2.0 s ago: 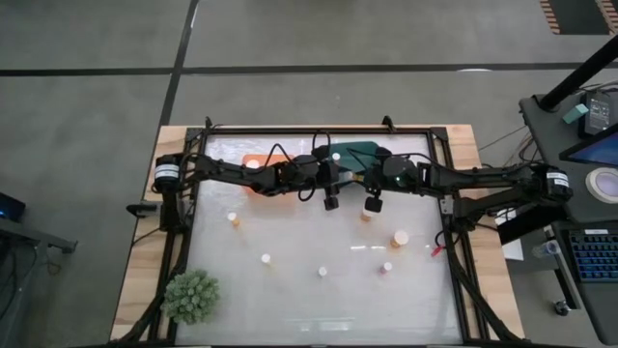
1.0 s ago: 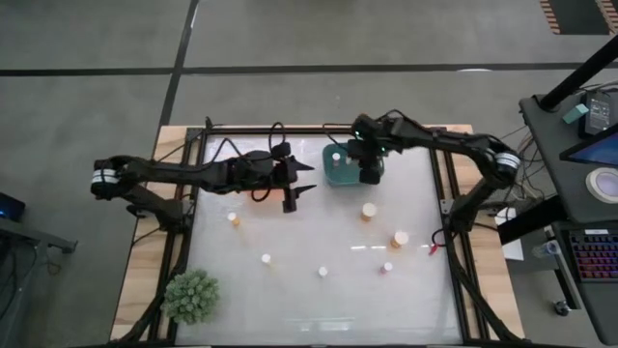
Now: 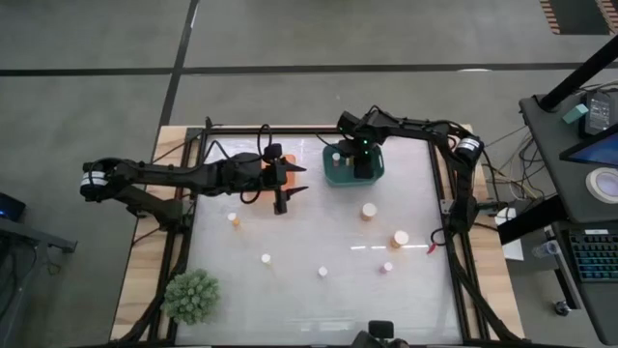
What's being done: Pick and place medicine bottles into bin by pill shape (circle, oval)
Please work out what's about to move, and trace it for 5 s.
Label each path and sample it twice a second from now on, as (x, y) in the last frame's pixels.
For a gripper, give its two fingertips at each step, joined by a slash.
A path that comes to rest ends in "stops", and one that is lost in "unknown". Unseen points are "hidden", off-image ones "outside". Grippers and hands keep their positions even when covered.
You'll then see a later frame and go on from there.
robot's left gripper: (306, 170)/(307, 185) (306, 170)/(307, 185) (306, 171)/(307, 186) (307, 181)/(308, 196) (307, 180)/(309, 195) (288, 188)/(292, 201) (241, 204)/(247, 215) (229, 210)/(235, 220) (227, 212)/(234, 222) (229, 214)/(233, 219) (251, 208)/(255, 214)
robot's right gripper: (356, 163)/(355, 159) (356, 162)/(356, 154) (359, 160)/(359, 153) (356, 174)/(357, 167) (362, 175)/(363, 169) stops

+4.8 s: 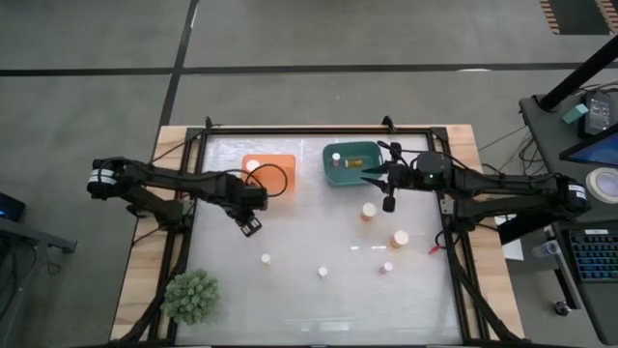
small white-capped bottle of orange pills: hidden hidden hidden hidden (252, 220) (253, 223) (255, 224) (256, 224) (261, 221) (267, 214) (279, 199)
robot's left gripper: (244, 212)/(247, 217) (247, 210)/(250, 216) (248, 211)/(252, 218) (246, 206)/(250, 216) (245, 215)/(249, 225) (248, 219)/(252, 229) (257, 220)/(260, 230) (259, 220)/(262, 230) (260, 221)/(262, 226) (272, 212)/(274, 217) (288, 195)/(290, 200)
robot's right gripper: (363, 174)/(363, 170) (360, 176)/(361, 171) (360, 176)/(360, 171) (360, 176)/(360, 171) (360, 176)/(360, 171) (360, 176)/(360, 171) (360, 176)/(360, 171) (360, 176)/(360, 172) (360, 176)/(360, 172) (352, 176)/(353, 172) (333, 181)/(333, 176)

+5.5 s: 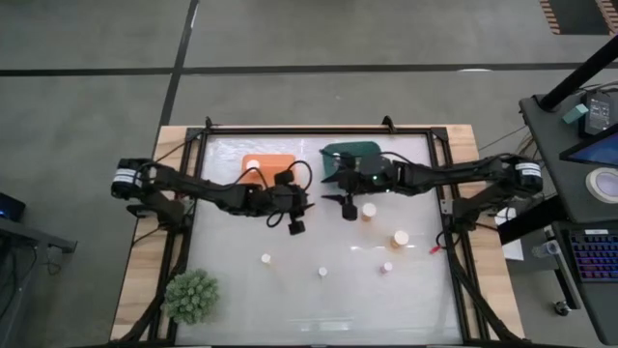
robot's left gripper: (312, 198)/(314, 203) (317, 196)/(318, 201) (318, 195)/(319, 201) (319, 195)/(320, 201) (319, 193)/(321, 203) (313, 184)/(316, 197) (308, 172)/(311, 186) stops
robot's right gripper: (321, 193)/(321, 180) (317, 201)/(316, 188) (315, 201)/(314, 188) (315, 198)/(314, 191) (315, 198)/(315, 191) (323, 184)/(323, 177) (335, 156)/(339, 151) (337, 160)/(342, 156) (336, 163)/(341, 160) stops

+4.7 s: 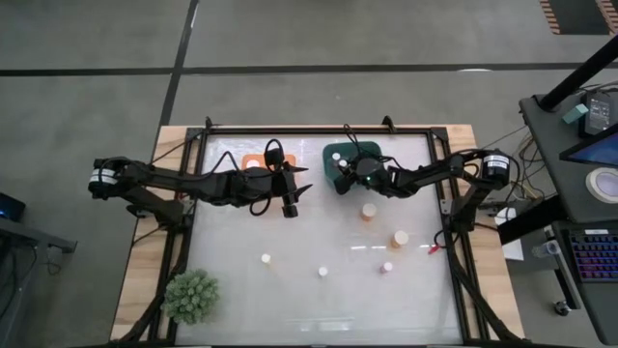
robot's left gripper: (308, 169)/(311, 183) (308, 169)/(311, 183) (308, 170)/(311, 183) (307, 175)/(310, 188) (302, 200)/(302, 214) (273, 222)/(272, 235) (261, 251)/(262, 265) (246, 259)/(249, 272) (252, 263)/(255, 275) (259, 256)/(262, 268) (268, 259)/(271, 271)
robot's right gripper: (336, 164)/(341, 160) (335, 166)/(343, 160) (342, 160)/(351, 154) (353, 179)/(358, 167) (361, 186)/(364, 174) (349, 209)/(349, 195) stops

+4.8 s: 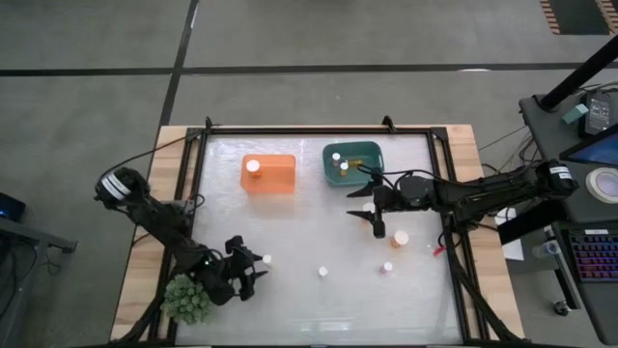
small white-capped bottle of pale pills: (267, 261) (267, 262) (268, 263) (281, 249) (293, 235) (302, 223) (303, 223) (303, 222) (304, 221) (310, 208) (331, 172)
robot's left gripper: (264, 260)/(267, 272) (271, 259)/(274, 270) (272, 262)/(274, 267) (286, 247)/(287, 253) (305, 222)/(306, 227) (307, 220)/(307, 226) (307, 220)/(308, 226) (308, 220)/(308, 226) (306, 217)/(306, 229) (297, 199)/(297, 214) (291, 179)/(294, 194)
robot's right gripper: (348, 209)/(347, 195) (348, 209)/(347, 195) (348, 209)/(347, 196) (342, 215)/(342, 202) (327, 220)/(326, 206) (310, 224)/(310, 210) (302, 226)/(301, 212) (302, 223)/(301, 215) (302, 222)/(302, 215) (306, 208)/(307, 201) (326, 171)/(329, 166)

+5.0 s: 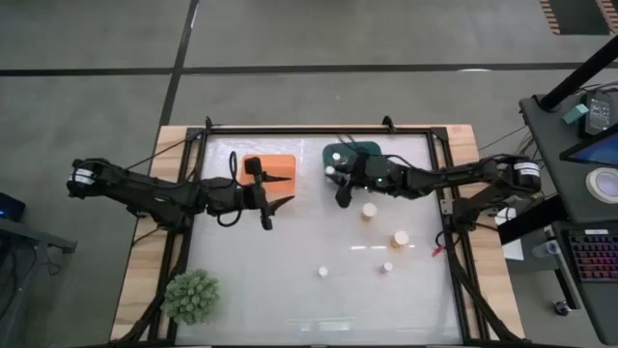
small white-capped bottle of pale pills: (331, 172) (367, 156) (365, 160) (360, 161) (357, 163) (357, 164) stops
robot's right gripper: (326, 171)/(329, 166) (361, 153)/(367, 150) (359, 157)/(365, 155) (354, 159)/(360, 157) (351, 160)/(357, 158) (350, 161)/(355, 159) (351, 165)/(357, 162) (350, 166)/(356, 164) (350, 165)/(356, 163) (348, 165)/(358, 160) (362, 162)/(371, 156)

